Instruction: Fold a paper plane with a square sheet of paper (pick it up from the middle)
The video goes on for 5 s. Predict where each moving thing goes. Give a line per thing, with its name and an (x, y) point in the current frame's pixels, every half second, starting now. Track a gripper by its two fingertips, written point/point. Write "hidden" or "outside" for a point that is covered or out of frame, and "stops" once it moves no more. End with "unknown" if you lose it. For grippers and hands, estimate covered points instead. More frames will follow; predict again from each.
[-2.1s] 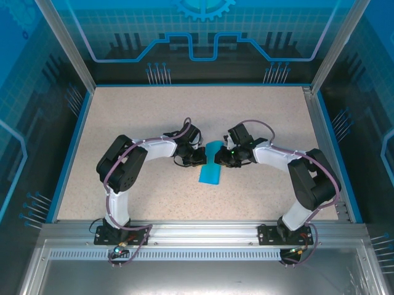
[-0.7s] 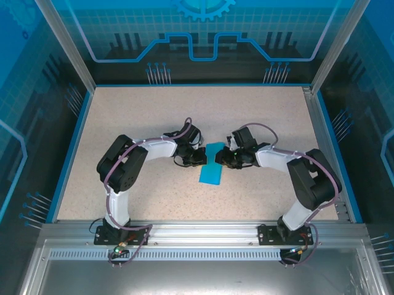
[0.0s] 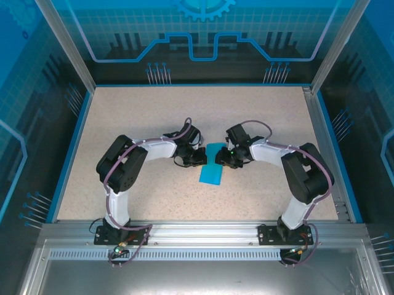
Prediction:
robot's left gripper: (205, 164)/(206, 164) (196, 156)/(202, 154) (193, 157)/(199, 155) (195, 158)/(200, 156) (196, 160)/(201, 158) (205, 158)/(205, 158) (207, 161)/(208, 161) stops
robot's right gripper: (217, 163)/(224, 164) (218, 164)/(225, 166) (217, 163)/(225, 166) (218, 163)/(225, 166) (218, 164)/(225, 166) (217, 164)/(225, 166) (218, 164)/(225, 166) (218, 164)/(225, 166) (217, 162)/(225, 165) (216, 156)/(217, 156) (219, 167)/(220, 167)

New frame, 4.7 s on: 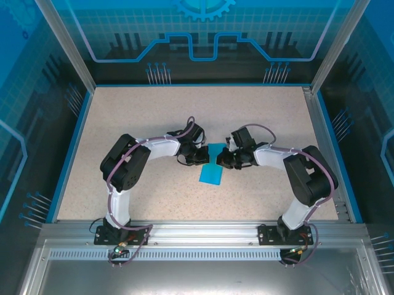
robot's right gripper: (217, 163)/(217, 163) (220, 168)/(220, 168) (218, 165)/(219, 166) (218, 171)/(219, 172) (216, 174)/(218, 175) (216, 176)/(217, 176) (216, 180)/(217, 181) (217, 182)/(217, 182) (217, 183)/(218, 183) (220, 157)/(221, 157) (221, 162)/(222, 163)

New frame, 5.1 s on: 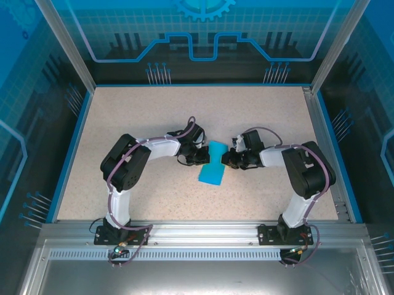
robot's right gripper: (221, 162)/(222, 162) (221, 154)/(222, 154) (221, 152)/(223, 153) (224, 151)/(225, 151) (224, 144)/(226, 145) (225, 148)/(226, 149) (225, 146)/(228, 147) (223, 160)/(231, 162) (221, 166)/(230, 168) (223, 168)/(231, 170) (223, 168)/(232, 171)

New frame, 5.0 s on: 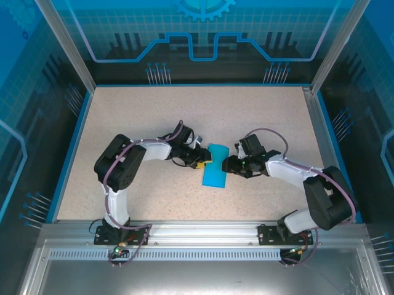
robot's right gripper: (223, 168)/(232, 171) (216, 174)/(229, 173) (201, 186)/(216, 175) (205, 183)/(215, 176) (211, 180)/(214, 178) (202, 186)/(214, 177) (209, 181)/(216, 177) (209, 181)/(217, 176) (204, 184)/(216, 175) (207, 183)/(214, 177) (213, 180)/(213, 179)

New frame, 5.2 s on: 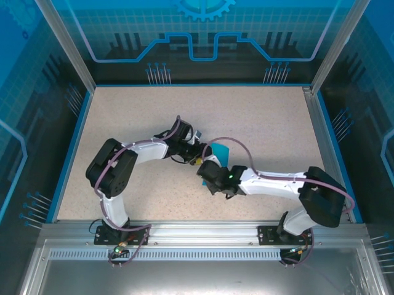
robot's left gripper: (206, 161)/(213, 157) (201, 164)/(206, 162) (210, 179)/(212, 179) (207, 183)/(209, 183) stops
robot's right gripper: (215, 179)/(216, 178) (221, 174)/(222, 174) (222, 175)/(224, 175) (223, 175)/(224, 175) (222, 170)/(224, 170) stops

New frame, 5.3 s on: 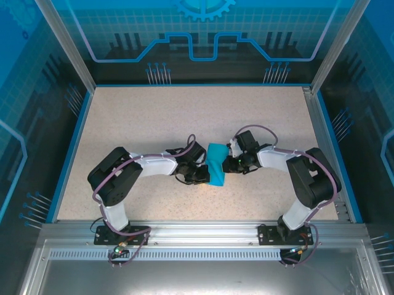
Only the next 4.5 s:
robot's left gripper: (206, 182)/(207, 182) (205, 175)/(209, 174) (215, 163)/(217, 161) (213, 167)/(216, 165) stops
robot's right gripper: (224, 169)/(226, 170) (223, 169)/(225, 169) (223, 169)/(225, 169) (223, 169)/(225, 169) (222, 168)/(226, 168) (217, 169)/(218, 169) (212, 177)/(214, 177) (214, 179)/(216, 179) (216, 180)/(217, 181) (221, 187)/(223, 188)

